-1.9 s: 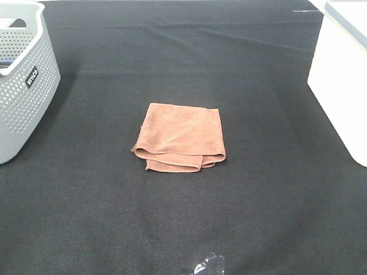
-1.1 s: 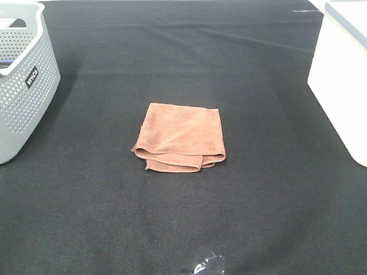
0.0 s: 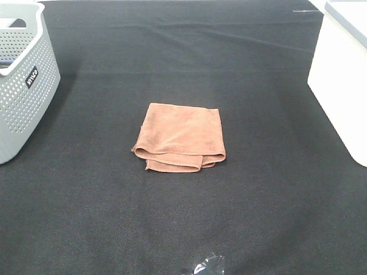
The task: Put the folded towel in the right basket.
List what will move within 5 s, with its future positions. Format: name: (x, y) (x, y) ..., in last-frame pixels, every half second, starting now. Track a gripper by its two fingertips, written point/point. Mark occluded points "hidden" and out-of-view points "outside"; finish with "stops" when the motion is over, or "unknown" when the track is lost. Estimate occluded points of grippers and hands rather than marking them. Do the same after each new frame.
black robot gripper: outside outside outside outside outside outside outside (207, 95)/(251, 115) (210, 114)/(252, 133) (211, 119)/(250, 136) (202, 118)/(238, 137)

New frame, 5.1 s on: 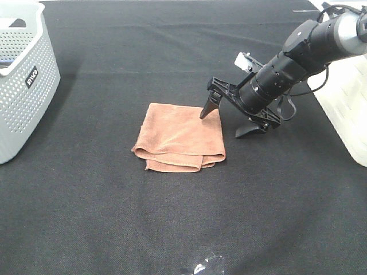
black robot gripper: (201, 118)/(236, 137) (186, 117)/(216, 135) (175, 134)/(189, 139) (174, 119)/(186, 124) outside outside outside outside outside outside outside

